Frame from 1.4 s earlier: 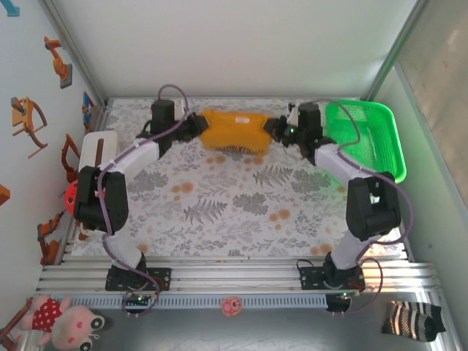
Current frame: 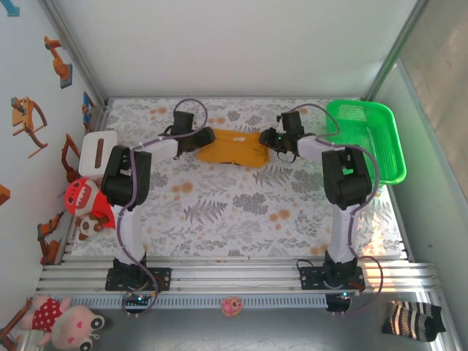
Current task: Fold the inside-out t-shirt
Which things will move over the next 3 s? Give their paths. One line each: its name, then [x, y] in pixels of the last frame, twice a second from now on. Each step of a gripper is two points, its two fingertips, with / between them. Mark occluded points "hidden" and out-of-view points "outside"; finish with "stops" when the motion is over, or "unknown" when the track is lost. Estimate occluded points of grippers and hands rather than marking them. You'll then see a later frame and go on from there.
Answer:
orange t-shirt: [233, 148] [233, 148] [233, 148] [234, 146] [196, 140] [189, 139] [189, 139]
robot's left gripper: [198, 142]/[212, 137] [192, 141]/[210, 133] [203, 160]/[219, 152] [212, 151]/[214, 149] [161, 141]/[173, 133] [117, 130]/[139, 119] [123, 167]/[148, 162]
robot's right gripper: [261, 139]/[266, 142] [264, 140]/[270, 144] [267, 143]/[274, 147] [275, 143]/[283, 147] [281, 149]/[290, 154] [308, 143]/[330, 152] [327, 164]/[353, 169]

